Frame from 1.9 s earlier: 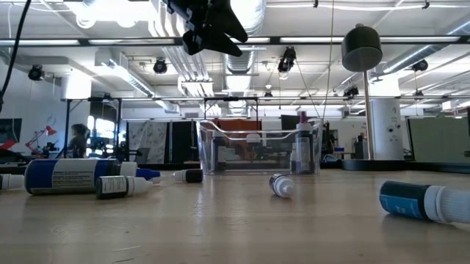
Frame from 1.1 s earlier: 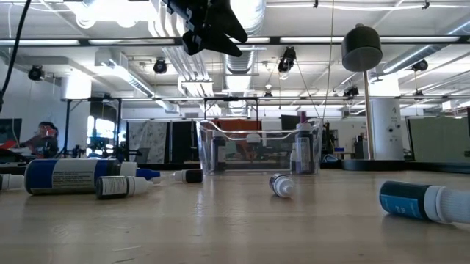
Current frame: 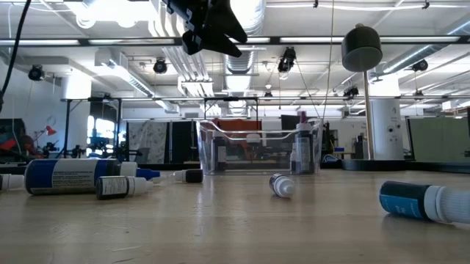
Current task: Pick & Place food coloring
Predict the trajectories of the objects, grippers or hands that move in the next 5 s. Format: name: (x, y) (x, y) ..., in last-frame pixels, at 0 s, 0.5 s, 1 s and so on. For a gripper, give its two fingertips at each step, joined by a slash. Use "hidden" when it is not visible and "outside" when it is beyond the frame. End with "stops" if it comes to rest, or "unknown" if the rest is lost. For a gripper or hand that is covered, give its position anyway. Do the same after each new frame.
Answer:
large pink food coloring bottle: hidden (466, 91) (325, 48) (304, 98) (292, 135) (297, 147) stops
large blue food coloring bottle: (85, 177) (85, 177) (85, 177) (85, 177) (85, 177) (85, 177) (85, 177) (85, 177) (78, 177) (68, 176) (70, 174)
robot's left gripper: (240, 51)/(246, 41) (240, 52)/(246, 42) (234, 59)/(241, 47) (224, 62)/(232, 52) (216, 69)/(225, 61) (210, 80)/(219, 73) (176, 104)/(174, 99) (153, 126)/(150, 116) (143, 169)/(142, 166) (112, 177)/(103, 176) (103, 179)/(97, 179)
robot's right gripper: outside outside (336, 27)/(340, 33) (297, 76)/(302, 79) (292, 123)/(297, 125) (295, 127)/(302, 129) (299, 80)/(305, 86) (329, 62)/(337, 68) (341, 74)/(351, 80) stops

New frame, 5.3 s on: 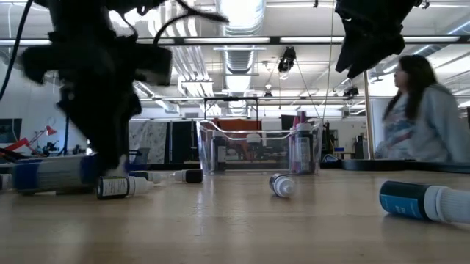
large blue food coloring bottle: (71, 173) (195, 65) (213, 91) (210, 120) (212, 130) (215, 132) (218, 134) (221, 137) (236, 165) stops
robot's left gripper: (127, 163)/(125, 163) (202, 45)/(206, 43) (210, 77)/(213, 75) (211, 99)/(215, 97) (212, 109)/(217, 107) (215, 105)/(219, 102) (214, 111)/(218, 108) (215, 115)/(221, 110) (214, 113)/(219, 107) (230, 70)/(237, 63) (251, 127)/(260, 124)
robot's right gripper: (338, 72)/(348, 78) (338, 37)/(351, 46) (339, 39)/(352, 48) (338, 43)/(351, 52) (339, 45)/(353, 54) (342, 49)/(355, 56) (342, 51)/(355, 57) (344, 52)/(357, 59) (346, 54)/(359, 60) (347, 62)/(362, 68) (356, 67)/(372, 73)

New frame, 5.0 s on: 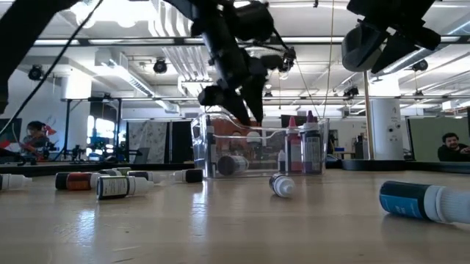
large blue food coloring bottle: (233, 165) (233, 165) (231, 165) (228, 162) (230, 156) (237, 137) (263, 71) (308, 47) (309, 79) (283, 117) (257, 141)
robot's left gripper: (251, 127)/(260, 124) (239, 144)/(247, 145) (239, 162)/(248, 163) (239, 165)/(248, 167) (241, 166)/(246, 167) (246, 131)/(250, 131) (267, 51)/(271, 50) (306, 21)/(311, 16) (304, 56)/(309, 50) (272, 92)/(278, 88) (247, 116)/(253, 113)
robot's right gripper: (356, 67)/(372, 73) (360, 71)/(376, 76) (363, 77)/(379, 81) (365, 78)/(381, 81) (365, 78)/(381, 81) (366, 78)/(381, 81) (366, 77)/(381, 79) (371, 63)/(386, 69) (376, 73)/(389, 79) (368, 81)/(381, 87) (364, 88)/(377, 94)

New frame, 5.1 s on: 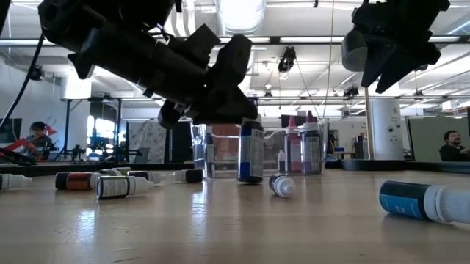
large blue food coloring bottle: (251, 146) (253, 146) (254, 146) (254, 146) (254, 146) (254, 146) (254, 146) (255, 146) (256, 145) (250, 94) (254, 82)
small black dropper bottle: (146, 177) (146, 177) (146, 177) (146, 177) (140, 177) (135, 177) stops
robot's left gripper: (246, 116)/(252, 113) (242, 115)/(254, 108) (235, 122)/(247, 115) (214, 148)/(225, 143) (169, 169)/(177, 170) (146, 151)/(150, 147) (157, 129)/(161, 124) (156, 132)/(160, 127) (156, 132)/(160, 127) (156, 132)/(160, 127) (159, 103)/(162, 94)
robot's right gripper: (364, 88)/(377, 94) (364, 88)/(377, 94) (331, 85)/(342, 100) (282, 86)/(294, 99) (261, 78)/(274, 90) (246, 96)/(266, 107) (243, 116)/(266, 124) (243, 121)/(265, 129) (247, 123)/(259, 128) (237, 75)/(247, 81) (246, 56)/(256, 58)

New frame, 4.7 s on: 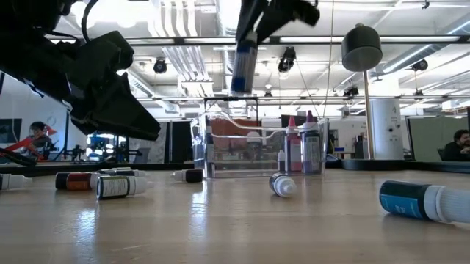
large blue food coloring bottle: (245, 60) (259, 96) (266, 127) (267, 146) stops
small green-label dropper bottle: (112, 175) (112, 175) (112, 175) (112, 175) (112, 175) (112, 175) (112, 175) (112, 175) (114, 174) (156, 87) (222, 142)
robot's left gripper: (156, 132)/(160, 127) (159, 78)/(162, 67) (155, 70)/(160, 59) (158, 67)/(163, 56) (151, 86)/(157, 78) (116, 136)/(124, 131) (122, 153)/(128, 152) (115, 178)/(118, 180) (125, 176)/(126, 177) (162, 96)/(163, 95) (220, 58)/(225, 48)
robot's right gripper: (240, 44)/(250, 48) (253, 81)/(263, 82) (254, 117)/(263, 118) (260, 136)/(270, 136) (250, 127)/(264, 128) (233, 97)/(249, 98) (242, 77)/(259, 81) (244, 67)/(262, 74) (247, 44)/(265, 52) outside outside

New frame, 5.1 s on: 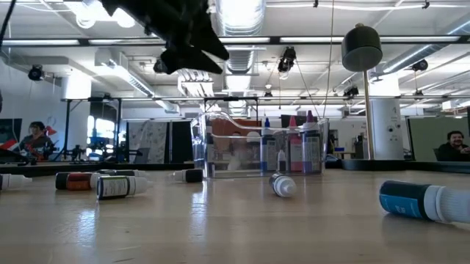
small green-label dropper bottle: (236, 161) (214, 169) stops
small teal-label dropper bottle: (430, 202) (430, 202) (430, 202) (424, 199) (402, 187) (403, 186) (401, 186) (399, 186) stops
robot's left gripper: (222, 68)/(229, 58) (189, 59)/(192, 50) (157, 61)/(160, 47) (150, 65)/(152, 51) (145, 74)/(147, 61) (145, 73)/(147, 61) (141, 74)/(142, 60) (137, 75)/(138, 58) (140, 75)/(143, 60) (144, 72)/(148, 56) (143, 72)/(149, 55)
robot's right gripper: outside (321, 35)/(336, 51) (393, 99)/(420, 126) (424, 201)/(464, 203) (368, 172)/(402, 169) (384, 127)/(398, 127) (388, 168)/(374, 160) (430, 163)/(403, 157) (415, 189)/(389, 182) (411, 206)/(388, 197) (377, 196)/(374, 194)

